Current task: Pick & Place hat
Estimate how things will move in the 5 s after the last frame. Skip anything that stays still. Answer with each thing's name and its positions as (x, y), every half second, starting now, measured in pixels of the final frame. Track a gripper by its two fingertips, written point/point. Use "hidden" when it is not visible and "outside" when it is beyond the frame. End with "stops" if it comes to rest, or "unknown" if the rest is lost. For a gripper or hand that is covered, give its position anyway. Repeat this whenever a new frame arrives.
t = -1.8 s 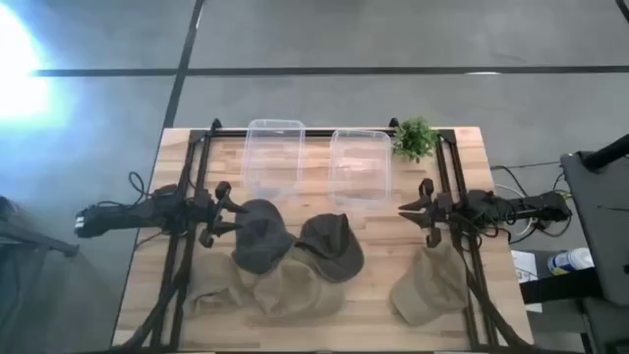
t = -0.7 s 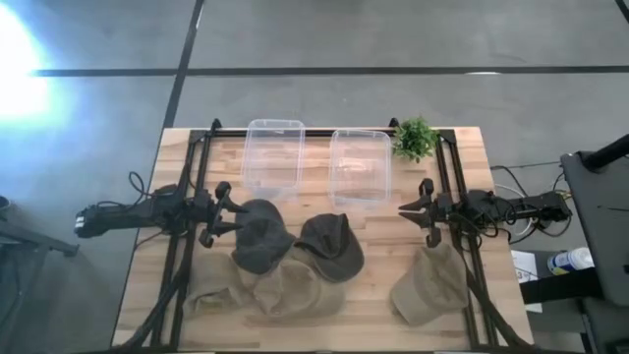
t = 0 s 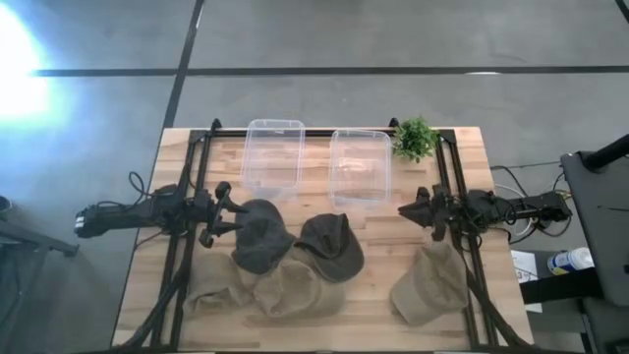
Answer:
tan baseball cap: (429, 284) (429, 284) (429, 284) (429, 284) (429, 284) (429, 285) (429, 286) (424, 284) (411, 276) (405, 271) (403, 272)
robot's left gripper: (248, 214)/(244, 226) (248, 213)/(244, 226) (248, 213)/(244, 226) (248, 213)/(244, 226) (244, 195)/(237, 195) (240, 178)/(234, 175) (237, 168)/(231, 164) (281, 192)/(281, 196) (321, 237)/(323, 247) (349, 268)/(354, 275) (368, 289)/(377, 290)
robot's right gripper: (399, 212)/(398, 210) (400, 196)/(399, 196) (397, 235)/(397, 236) (429, 268)/(431, 267) (437, 281)/(439, 278) (429, 286)/(437, 279) (426, 286)/(434, 280) (415, 287)/(423, 281) (392, 262)/(402, 262) (398, 263)/(408, 263) (402, 264)/(412, 261)

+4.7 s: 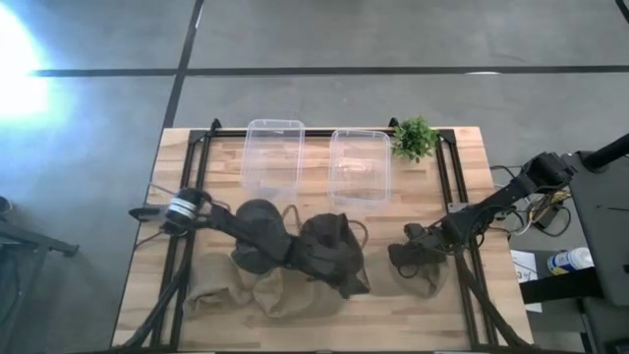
tan baseball cap: (405, 271) (402, 273) (399, 274) (397, 274) (397, 274) (352, 189) (351, 170) (352, 175) (352, 180) stops
tan baseball cap: (298, 288) (297, 295) (296, 302) stops
robot's left gripper: (364, 285)/(370, 290) (369, 281)/(378, 280) (361, 266)/(371, 265) (376, 260)/(383, 261) (376, 263)/(377, 263) (337, 192)/(338, 192) (346, 167)/(347, 167) (347, 178)/(349, 179) (343, 168)/(351, 170) (325, 260)/(329, 271) (294, 263)/(302, 270)
robot's right gripper: (399, 264)/(410, 263) (402, 264)/(411, 261) (391, 264)/(400, 262) (384, 267)/(392, 266) (390, 272)/(396, 269) (400, 233)/(403, 227) (397, 234)/(403, 230) (395, 238)/(401, 234) (394, 242)/(401, 237) (379, 269)/(384, 264) (357, 261)/(364, 254)

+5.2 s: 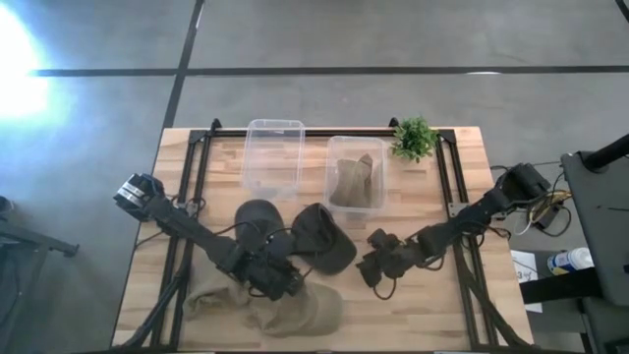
tan baseball cap: (296, 306) (297, 303) (297, 301) (299, 298) (308, 294) (327, 295) (327, 306) (327, 303) (332, 293) (337, 283) (343, 264)
robot's left gripper: (291, 267)/(299, 273) (274, 311)/(280, 320) (293, 320)/(299, 328) (316, 306)/(322, 314) (324, 311)/(329, 319) (317, 258)/(320, 267) (335, 271)/(333, 280) (343, 288)/(341, 297) (338, 288)/(337, 298) (340, 290)/(339, 291) (356, 253)/(357, 254)
robot's right gripper: (357, 267)/(363, 260) (354, 301)/(358, 295) (342, 319)/(347, 314) (337, 313)/(340, 307) (340, 307)/(340, 307) (367, 293)/(367, 292) (369, 296)/(368, 295) (365, 289)/(365, 289) (364, 285)/(364, 285) (366, 284)/(364, 282) (392, 249)/(392, 233)

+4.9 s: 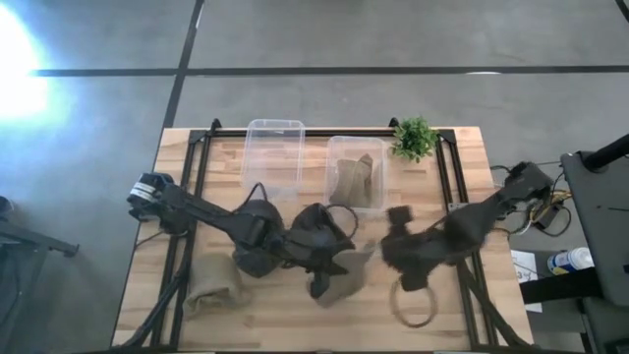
tan baseball cap: (341, 275) (350, 216) (358, 170) (359, 175) (359, 180) stops
black baseball cap: (322, 238) (322, 238) (322, 238) (322, 238) (322, 238) (322, 238) (322, 238) (322, 238) (324, 242) (327, 249) (329, 258)
dark gray baseball cap: (261, 239) (261, 239) (261, 239) (261, 239) (261, 239) (261, 239) (261, 239) (261, 239) (264, 240) (268, 247) (271, 259)
robot's left gripper: (349, 267)/(349, 268) (353, 164)/(354, 165) (358, 162)/(358, 162) (360, 179)/(361, 179) (358, 174)/(368, 180) (340, 217)/(349, 231) (302, 241)/(312, 252) (297, 241)/(307, 249) (302, 243)/(311, 251) (313, 247)/(322, 254) (329, 248)/(334, 262)
robot's right gripper: (386, 258)/(383, 244) (405, 240)/(409, 225) (400, 244)/(405, 230) (399, 245)/(404, 231) (399, 245)/(404, 231) (395, 260)/(399, 246) (370, 264)/(376, 254) (352, 259)/(359, 250) (339, 255)/(345, 246) (346, 254)/(346, 254) (359, 253)/(359, 253)

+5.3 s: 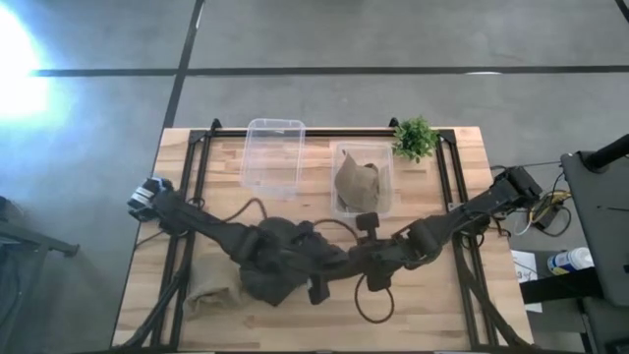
black baseball cap: (326, 259) (329, 256) (325, 240) (307, 191) (283, 143) (279, 162) (277, 167) stops
robot's left gripper: (337, 253)/(342, 270) (342, 249)/(347, 264) (331, 245)/(331, 246) (290, 176)/(290, 176) (255, 119)/(256, 120) (271, 146)/(272, 147) (279, 148)/(289, 154) (283, 237)/(290, 248) (277, 276)/(281, 289) (270, 271)/(276, 282) (279, 278)/(279, 278)
robot's right gripper: (352, 252)/(352, 251) (349, 255)/(349, 255) (353, 257)/(352, 250) (377, 224)/(381, 209) (375, 222)/(380, 208) (373, 225)/(378, 212) (375, 224)/(380, 211) (372, 252)/(375, 239) (362, 271)/(364, 259) stops

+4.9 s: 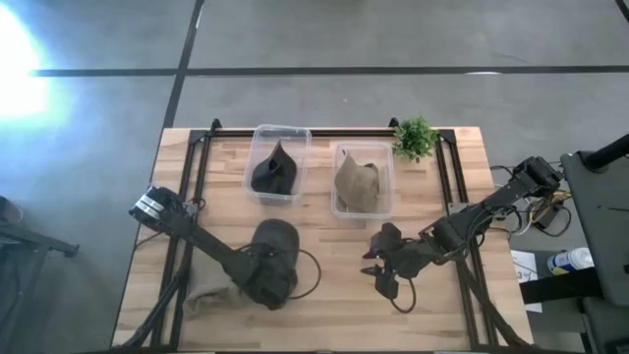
dark gray baseball cap: (270, 265) (270, 265) (270, 265) (270, 265) (278, 265) (290, 266) (298, 269) (293, 277) (297, 280) (302, 278) (306, 259)
robot's left gripper: (275, 277)/(277, 279) (286, 271)/(286, 271) (240, 249)/(250, 255) (242, 254)/(252, 259) (255, 267)/(263, 272) (273, 272)/(273, 272) (273, 269)/(273, 269) (272, 272)/(272, 272) (274, 277)/(274, 277) (279, 276)/(279, 276) (285, 262)/(285, 262)
robot's right gripper: (362, 271)/(364, 259) (356, 269)/(360, 261) (354, 278)/(358, 272) (344, 295)/(347, 287) (339, 290)/(342, 283) (335, 282)/(339, 275) (334, 276)/(337, 268) (340, 254)/(340, 246) (340, 252)/(338, 246) (338, 256)/(333, 249) (330, 255)/(328, 252)

